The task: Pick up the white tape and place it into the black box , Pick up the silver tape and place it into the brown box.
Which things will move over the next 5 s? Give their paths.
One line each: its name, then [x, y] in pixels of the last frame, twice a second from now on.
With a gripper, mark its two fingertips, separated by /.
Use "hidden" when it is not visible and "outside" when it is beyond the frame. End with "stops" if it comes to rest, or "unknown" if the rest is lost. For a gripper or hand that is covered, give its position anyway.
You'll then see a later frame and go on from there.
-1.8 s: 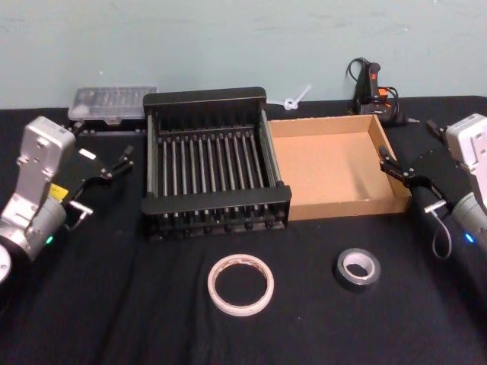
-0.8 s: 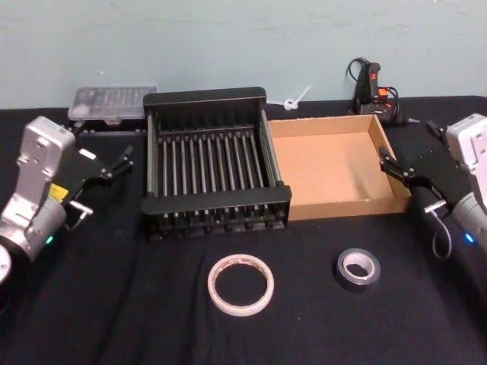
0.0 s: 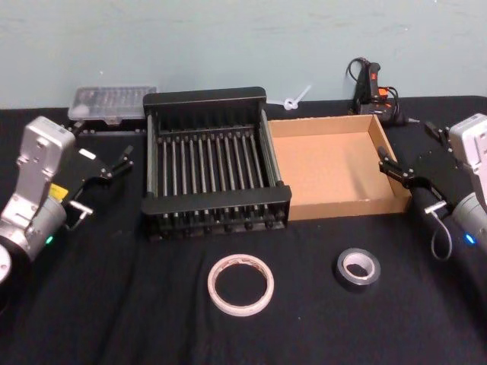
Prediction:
robot's right gripper: [385, 148]/[429, 126] [374, 157]/[417, 135] [364, 187]/[405, 164] [364, 226]/[404, 201] [363, 251]/[400, 227] [359, 260]/[395, 236] [355, 258]/[390, 234] [353, 259]/[388, 236] [356, 256]/[383, 238] [366, 250]/[376, 243] [369, 248]/[375, 244]

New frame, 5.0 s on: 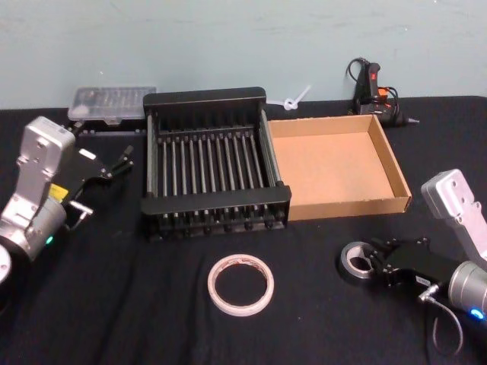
silver tape roll: [358, 263] [355, 232] [352, 189] [347, 152] [339, 146] [338, 148] [336, 162] stops
robot's right gripper: [369, 248]/[375, 244] [368, 221]/[374, 217] [364, 171]/[370, 167] [360, 134]/[366, 131] [346, 131]/[352, 128] [345, 135]/[350, 133] [337, 136]/[355, 129] [329, 140]/[364, 125] [328, 141]/[365, 125] [330, 142]/[366, 125] [337, 162]/[374, 140]

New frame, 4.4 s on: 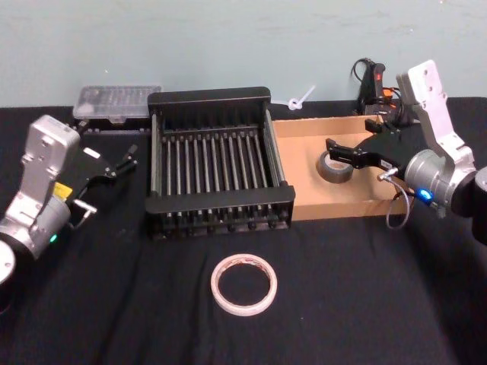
robot's right gripper: [329, 141]/[365, 125] [336, 157]/[373, 136] [333, 198]/[367, 172] [297, 236]/[327, 205] [261, 259]/[286, 223] [246, 266]/[268, 229] [243, 276]/[264, 239] [243, 278]/[264, 241] stops

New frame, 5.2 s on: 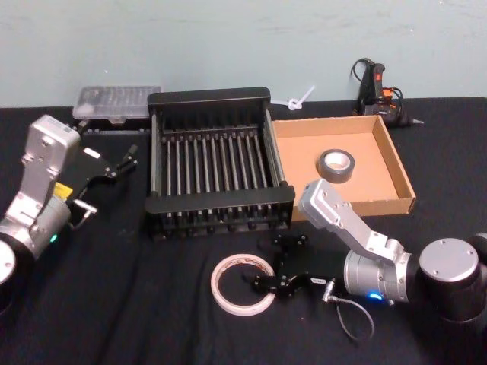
white tape roll: [243, 285] [246, 286] [249, 286] [250, 273] [251, 238] [250, 190] [242, 153] [231, 145] [229, 147] [233, 162] [237, 177]
robot's right gripper: [245, 274]/[260, 246] [252, 264]/[257, 255] [254, 262]/[256, 258] [254, 247]/[257, 242] [257, 211]/[259, 206] [262, 156]/[265, 152] [260, 126]/[263, 122] [248, 124]/[251, 121] [246, 127]/[250, 124] [238, 131]/[253, 119] [231, 136]/[261, 114]

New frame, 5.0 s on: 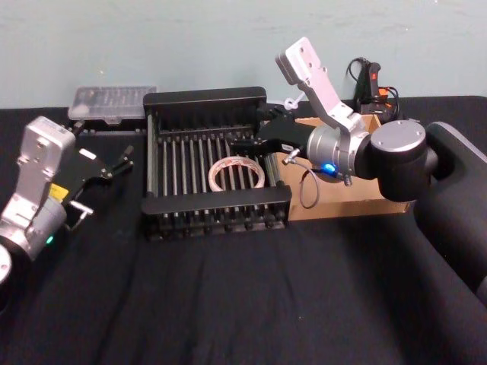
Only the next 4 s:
robot's right gripper: [231, 136]/[261, 114] [231, 137]/[262, 114] [245, 127]/[278, 105] [294, 118]/[331, 99] [346, 127]/[388, 111] [357, 140]/[400, 122] stops

